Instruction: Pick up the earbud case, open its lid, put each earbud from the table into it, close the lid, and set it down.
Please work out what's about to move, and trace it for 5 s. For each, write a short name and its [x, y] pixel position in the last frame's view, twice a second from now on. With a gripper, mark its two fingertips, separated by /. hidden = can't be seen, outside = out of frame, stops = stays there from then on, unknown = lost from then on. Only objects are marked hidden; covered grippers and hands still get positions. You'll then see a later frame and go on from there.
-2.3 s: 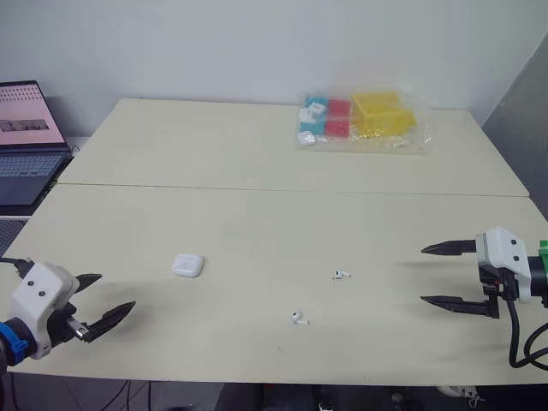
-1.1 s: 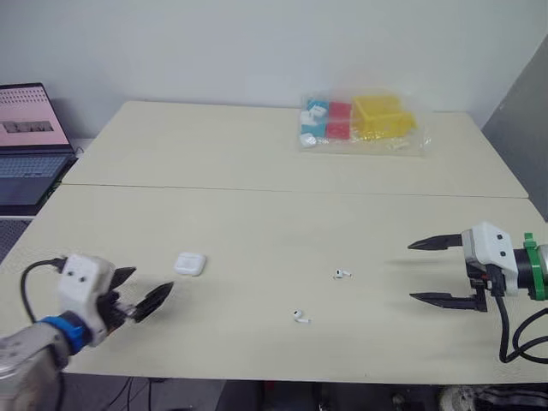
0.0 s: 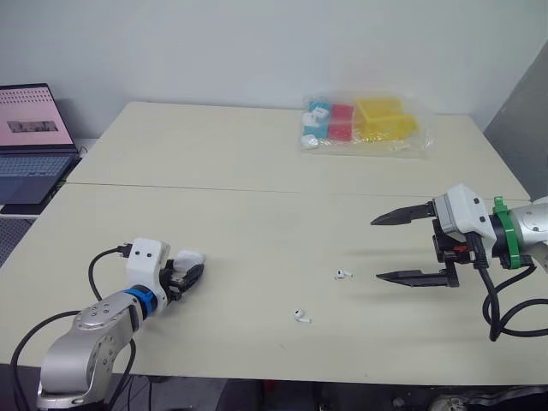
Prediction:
white earbud case: [188, 262] [242, 259] [296, 256] [307, 254] [307, 253] [307, 249] [329, 243] [325, 244] [322, 246] stops
left gripper: [174, 260]/[204, 264] [234, 250]/[253, 268] [294, 240]/[303, 272] [306, 237]/[312, 272] [307, 235]/[312, 271] [289, 242]/[297, 287] [291, 230]/[303, 268] [300, 233]/[309, 262] [309, 236]/[316, 256] [312, 240]/[318, 255] [318, 235]/[323, 258]
right gripper: [370, 223]/[376, 276] [349, 235]/[345, 272] [328, 246]/[314, 269] [317, 252]/[305, 266] [308, 256]/[301, 263] [309, 253]/[301, 259] [332, 235]/[328, 253] [329, 236]/[325, 254] [327, 237]/[322, 255] stops

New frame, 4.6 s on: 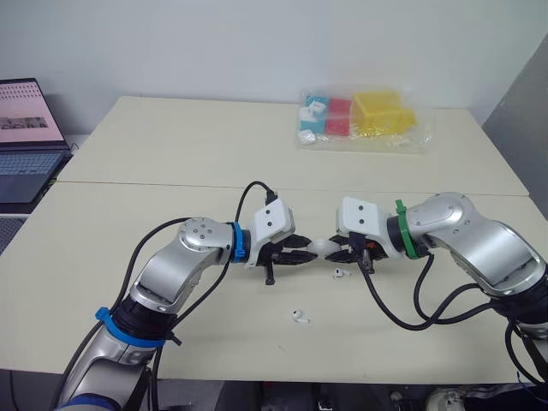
left gripper: [313, 241]/[318, 255] [319, 233]/[325, 259] [316, 238]/[321, 264] [313, 243]/[318, 269] [312, 246]/[317, 271] [312, 247]/[317, 265] [312, 247]/[318, 263] [316, 243]/[321, 266] [318, 242]/[323, 266] [316, 247]/[321, 263] [312, 247]/[317, 261]
right gripper: [328, 240]/[325, 258] [324, 241]/[321, 259] [323, 245]/[321, 264] [324, 248]/[321, 266] [324, 247]/[321, 266] [323, 245]/[320, 263] [323, 244]/[320, 262] [325, 244]/[322, 262] [325, 247]/[323, 265] [327, 245]/[325, 267] [332, 233]/[332, 272]

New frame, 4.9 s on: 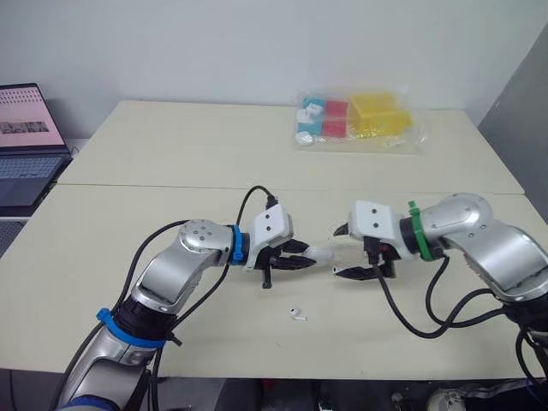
white earbud case: [318, 255] [319, 251] [319, 247] [320, 252] [283, 205] [272, 203] [272, 202] [275, 202] [276, 203] stops
white earbud: [338, 271] [338, 271] [338, 271] [338, 271] [338, 271] [338, 271] [339, 272] [409, 294] [429, 302] [432, 305] [434, 308]
left gripper: [313, 247]/[317, 262] [312, 245]/[318, 259] [312, 243]/[319, 255] [312, 251]/[319, 265] [275, 208]/[286, 217] [265, 208]/[277, 214] [266, 207]/[278, 214] [268, 207]/[281, 214] [269, 208]/[282, 215] stops
right gripper: [333, 235]/[334, 274] [328, 221]/[327, 263] [322, 207]/[319, 253] [323, 200]/[319, 245] [353, 222]/[352, 267] [339, 242]/[334, 281] [334, 263]/[331, 279] [401, 290]/[403, 301] [421, 293]/[423, 310] [425, 290]/[427, 314] [428, 287]/[431, 319]

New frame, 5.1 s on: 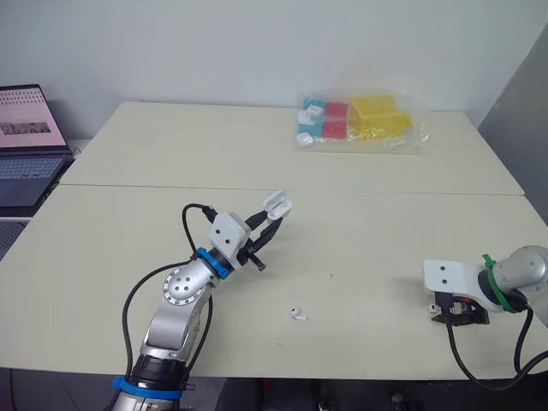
white earbud case: [277, 206] [277, 206] [290, 206] [302, 206] [307, 206] [307, 205] [307, 205] [280, 189] [277, 192] stops
white earbud: [435, 309] [432, 305] [381, 253] [329, 202] [310, 186] [312, 194] [315, 202] [287, 187] stops
white earbud: [297, 315] [297, 315] [297, 315] [297, 315] [297, 315] [297, 315] [297, 315] [297, 315] [297, 315] [301, 315] [331, 314]
left gripper: [271, 212]/[283, 218] [271, 212]/[283, 218] [283, 210]/[294, 218] [295, 209]/[306, 217] [300, 209]/[311, 217] [300, 208]/[311, 217] [300, 207]/[311, 217] [273, 193]/[285, 201] [271, 196]/[283, 203] stops
right gripper: [429, 286]/[432, 319] [427, 298]/[429, 308] [377, 246]/[375, 257] [326, 195]/[321, 205] [310, 177]/[301, 194] [316, 183]/[303, 211] [323, 189]/[305, 228] [326, 247]/[322, 295] [297, 280]/[290, 321] [298, 299]/[293, 320] [324, 307]/[324, 320]

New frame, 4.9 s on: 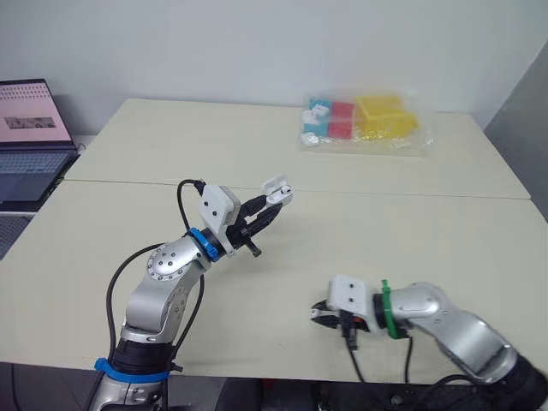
white earbud case: [277, 192] [277, 194] [277, 195] [279, 197] [280, 199] [282, 197] [286, 194] [290, 191] stops
white earbud: [318, 314] [383, 314] [409, 314] [409, 314] [407, 312] [380, 282] [338, 236] [295, 190] [287, 183] [288, 185] [287, 188]
left gripper: [270, 196]/[283, 203] [270, 198]/[283, 205] [270, 199]/[283, 207] [273, 201]/[285, 209] [273, 203]/[285, 210] [276, 201]/[288, 209] [280, 197]/[291, 206] [285, 193]/[295, 204] stops
right gripper: [312, 307]/[311, 319] [372, 304]/[376, 322] [400, 291]/[405, 322] [403, 287]/[405, 322] [402, 298]/[403, 320] [376, 276]/[376, 289] [335, 230]/[331, 241] [294, 184]/[287, 193] [287, 177]/[280, 186] [288, 179]/[281, 189] [289, 182]/[277, 193]

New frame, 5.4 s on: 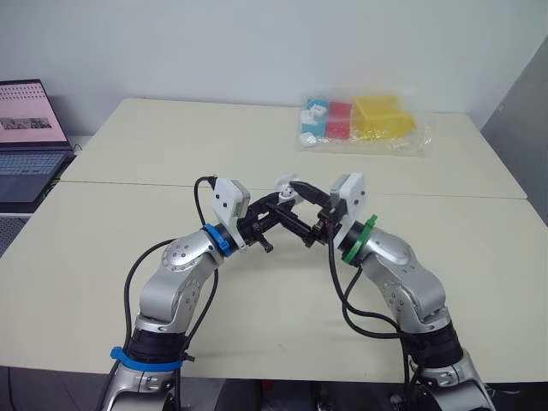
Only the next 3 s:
white earbud case: [289, 190] [307, 209] [321, 227] [331, 242] [330, 244] [320, 243] [308, 249]
white earbud: [285, 192] [302, 211] hidden hidden hidden hidden hidden
left gripper: [284, 193]/[295, 201] [300, 211]/[310, 221] [311, 226]/[321, 238] [319, 237]/[329, 251] [320, 238]/[330, 251] [315, 244]/[321, 247] [303, 255]/[309, 257]
right gripper: [289, 182]/[266, 205] [330, 162]/[317, 178] [336, 182]/[330, 192] [325, 222]/[322, 227] [334, 227]/[331, 233] [347, 237]/[345, 242] [350, 247]/[347, 251]

